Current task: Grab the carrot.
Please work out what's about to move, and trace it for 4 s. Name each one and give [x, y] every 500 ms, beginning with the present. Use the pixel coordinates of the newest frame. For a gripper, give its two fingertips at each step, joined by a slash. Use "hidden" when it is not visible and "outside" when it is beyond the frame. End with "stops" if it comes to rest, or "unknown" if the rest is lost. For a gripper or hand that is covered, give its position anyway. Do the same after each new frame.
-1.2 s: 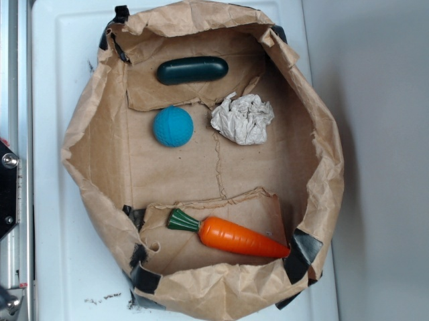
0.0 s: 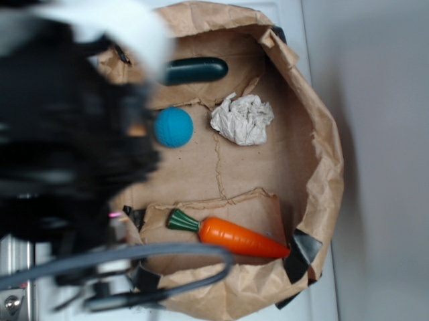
orange toy carrot with green top: [229, 235] [229, 235] [229, 235] [229, 235] [229, 235] [232, 229] [237, 211] [238, 181] [238, 157]
black robot gripper: [90, 104]/[90, 197] [168, 87]/[168, 179] [193, 89]/[194, 174] [211, 120]/[212, 195] [220, 163]/[220, 229] [231, 203]/[231, 249] [238, 194]/[239, 228] [239, 161]/[244, 199] [239, 135]/[246, 177]

